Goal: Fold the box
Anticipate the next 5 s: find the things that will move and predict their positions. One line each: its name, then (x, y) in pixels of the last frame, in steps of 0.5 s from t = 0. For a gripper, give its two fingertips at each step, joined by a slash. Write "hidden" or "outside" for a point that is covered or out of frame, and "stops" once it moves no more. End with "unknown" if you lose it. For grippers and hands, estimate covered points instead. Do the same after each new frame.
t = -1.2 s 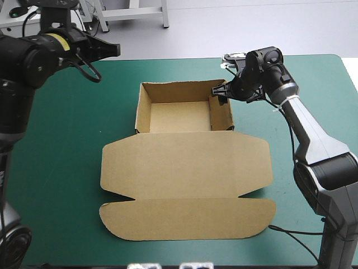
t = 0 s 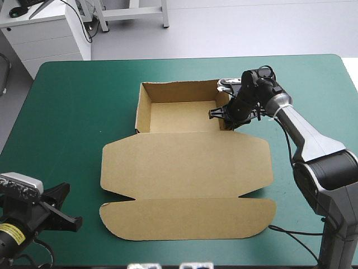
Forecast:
open brown cardboard box: (187, 163) (213, 129) (239, 96) (287, 106) (309, 124) (307, 128) stops
left gripper: (67, 185)/(81, 222) (69, 188)/(82, 226) (71, 192)/(84, 230) (71, 191)/(84, 230) (72, 191)/(84, 229) (72, 191)/(84, 229) (74, 202)/(88, 236) (78, 188)/(90, 228) (65, 197)/(78, 244) (63, 204)/(75, 252) (67, 206)/(78, 253)
right gripper: (210, 114)/(225, 124) (240, 86)/(256, 96) (270, 57)/(287, 67) (318, 66)/(335, 79) (338, 84)/(354, 98) (345, 61)/(351, 74) (275, 71)/(288, 59) (291, 186)/(306, 140) (293, 229)/(307, 181) (288, 239)/(301, 196) (284, 242)/(296, 202)

